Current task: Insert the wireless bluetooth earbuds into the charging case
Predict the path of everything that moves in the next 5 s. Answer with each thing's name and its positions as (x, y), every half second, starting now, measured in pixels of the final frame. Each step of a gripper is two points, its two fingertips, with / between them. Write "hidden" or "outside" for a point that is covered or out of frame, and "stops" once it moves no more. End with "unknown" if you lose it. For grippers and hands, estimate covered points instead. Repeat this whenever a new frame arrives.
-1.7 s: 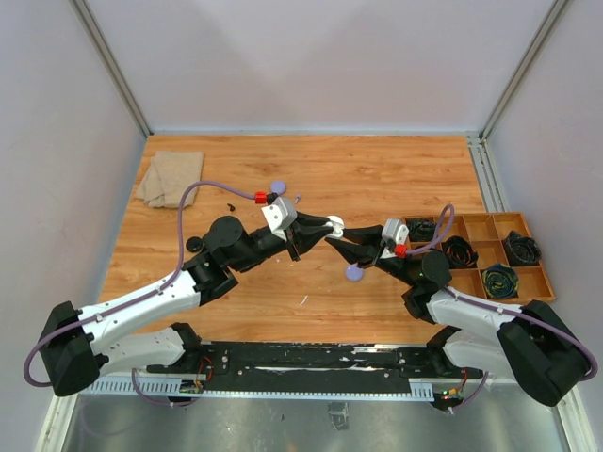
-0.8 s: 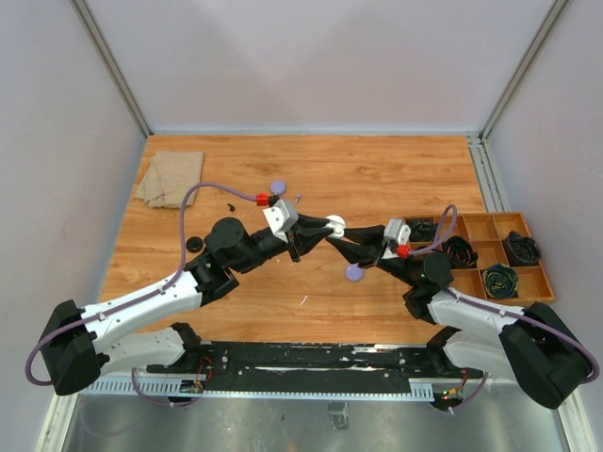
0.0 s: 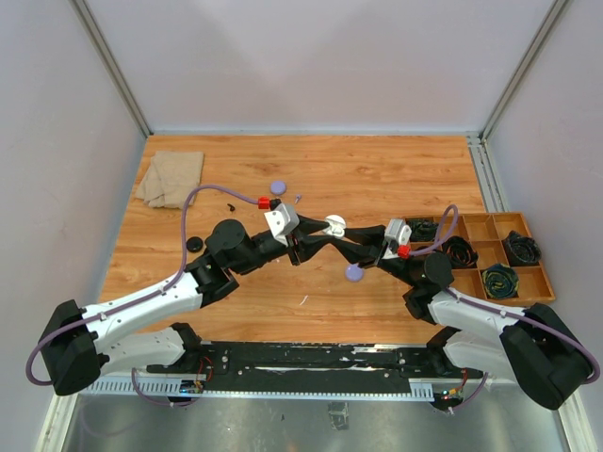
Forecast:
white charging case: (334, 226) (334, 226) (334, 225) (337, 223) (337, 224) (334, 226) (327, 230) (326, 231) (326, 237) (341, 239) (366, 255)
robot's left gripper: (329, 225)/(335, 237) (313, 211)/(328, 233) (316, 217)/(334, 238) (311, 213)/(331, 230) (303, 212)/(325, 227) (304, 212)/(320, 228) (322, 222)/(333, 234) (327, 225)/(333, 236) (323, 222)/(330, 235) (276, 199)/(303, 208) (225, 195)/(261, 201)
robot's right gripper: (327, 236)/(331, 228) (327, 235)/(331, 228) (328, 235)/(331, 227) (329, 233)/(333, 225) (330, 233)/(334, 226) (327, 238)/(331, 230) (321, 240)/(323, 232) (320, 241)/(323, 234) (321, 245)/(323, 237) (338, 238)/(342, 233) (368, 265)/(373, 263)

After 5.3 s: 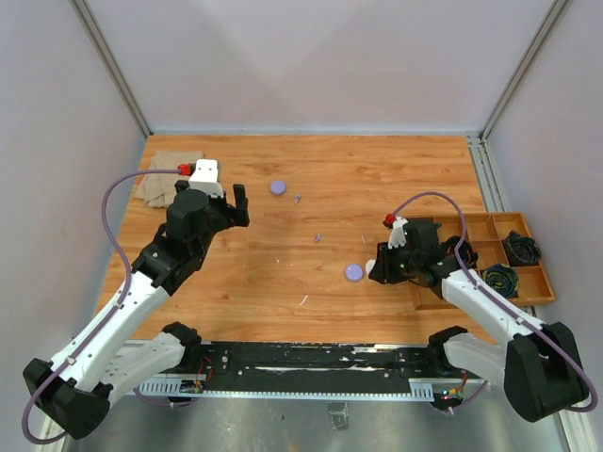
black charging case: hidden hidden hidden hidden (194, 244) (194, 244) (194, 244) (195, 244) (195, 245) (208, 244) (233, 241)
robot's left gripper: (209, 195)/(246, 197) (207, 193)/(243, 195) (208, 193)/(245, 196) (210, 195)/(245, 196) (212, 196)/(246, 192) (183, 228)/(210, 209) (181, 252)/(203, 231) (183, 249)/(201, 231) (187, 250)/(200, 238) (194, 247)/(208, 236) (238, 236)/(256, 232)
robot's right gripper: (371, 275)/(376, 273) (365, 282)/(371, 281) (361, 281)/(377, 279) (364, 273)/(391, 267) (364, 251)/(391, 243) (361, 254)/(387, 246) (362, 255)/(389, 246) (361, 255)/(389, 246) (360, 257)/(388, 246) (352, 263)/(378, 253) (348, 261)/(371, 247)

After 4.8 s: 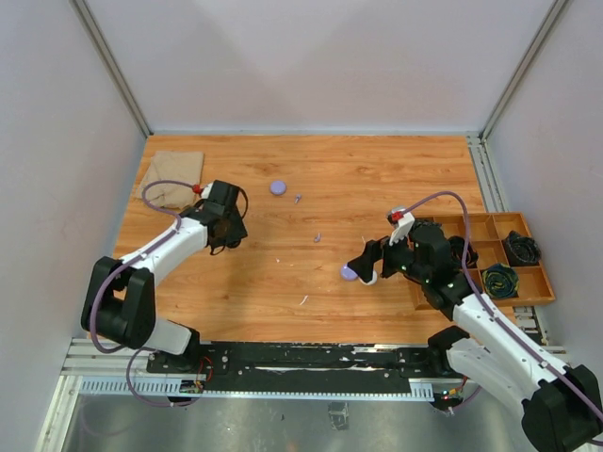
black charging case: (233, 241) hidden hidden hidden (325, 231) (325, 231) (325, 231) (328, 230) (327, 236) (323, 243) (321, 242)
robot's left gripper: (224, 241)/(241, 235) (265, 222)/(283, 224) (294, 217)/(311, 227) (318, 219)/(330, 236) (324, 222)/(335, 240) (325, 221)/(336, 240) (322, 220)/(336, 244) (304, 215)/(328, 247) (290, 211)/(313, 241) (305, 213)/(319, 242) (313, 227)/(320, 243)
robot's right gripper: (349, 263)/(373, 250) (344, 250)/(367, 236) (340, 235)/(361, 220) (335, 232)/(352, 217) (333, 234)/(344, 221) (326, 238)/(333, 230) (325, 238)/(328, 234) (330, 235)/(333, 230) (329, 241)/(332, 234) (326, 250)/(327, 243) (324, 248)/(325, 241)

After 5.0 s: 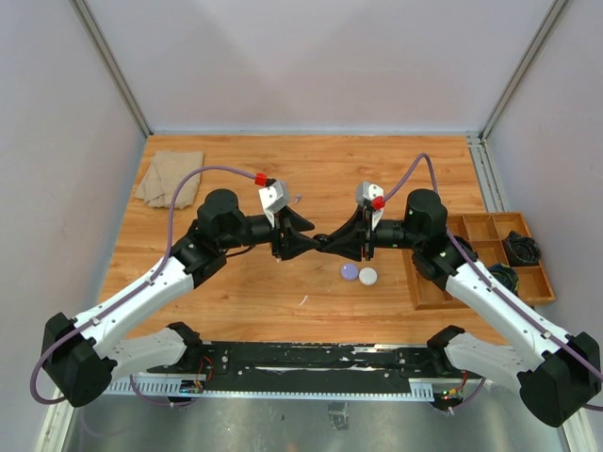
robot's left gripper: (314, 228)/(320, 244) (320, 240)/(321, 247) (318, 238)/(319, 244) (318, 234)/(319, 240) (318, 231)/(319, 237) (319, 230)/(320, 236) (316, 223)/(321, 242) (315, 218)/(323, 237) (312, 210)/(322, 229) (287, 208)/(306, 219) (248, 217)/(272, 217)

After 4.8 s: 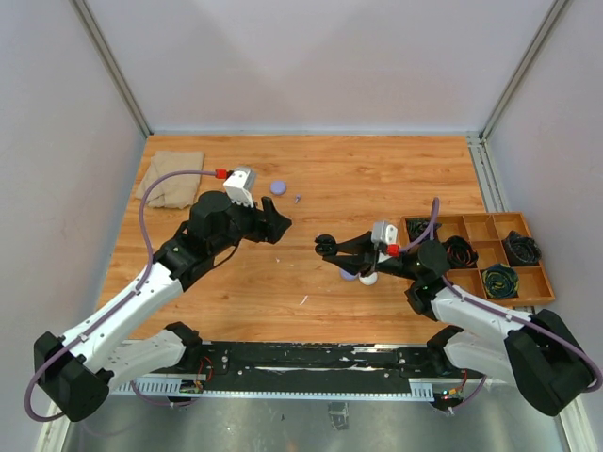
black earbud: hidden hidden hidden hidden (233, 207) (247, 217) (266, 232) (277, 248) stops
robot's left gripper: (267, 214)/(290, 220) (237, 224)/(260, 220) (226, 224)/(248, 217) (225, 210)/(240, 205) (228, 206)/(237, 203) (236, 208)/(239, 207) (272, 233)/(274, 233) (275, 246)/(284, 249) (262, 249)/(278, 253) (251, 248)/(271, 253) (243, 240)/(270, 242)

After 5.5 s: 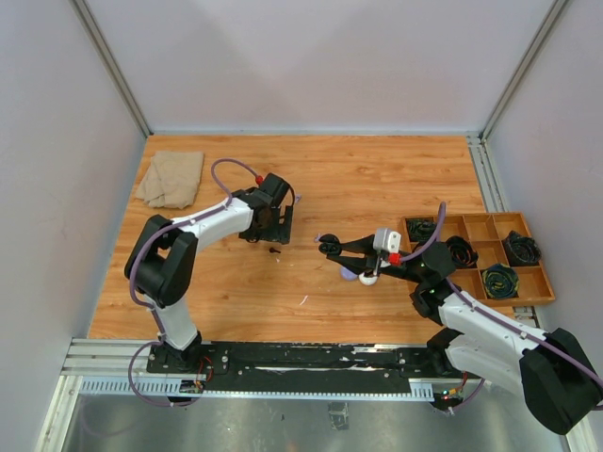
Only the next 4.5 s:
robot's left gripper: (253, 239)/(283, 241) (251, 247)/(280, 251) (245, 251)/(274, 255) (240, 253)/(269, 256) (259, 243)/(278, 244) (264, 248)/(275, 249) (267, 249)/(272, 249) (266, 242)/(271, 242) (279, 220)/(284, 221) (297, 216)/(302, 217)

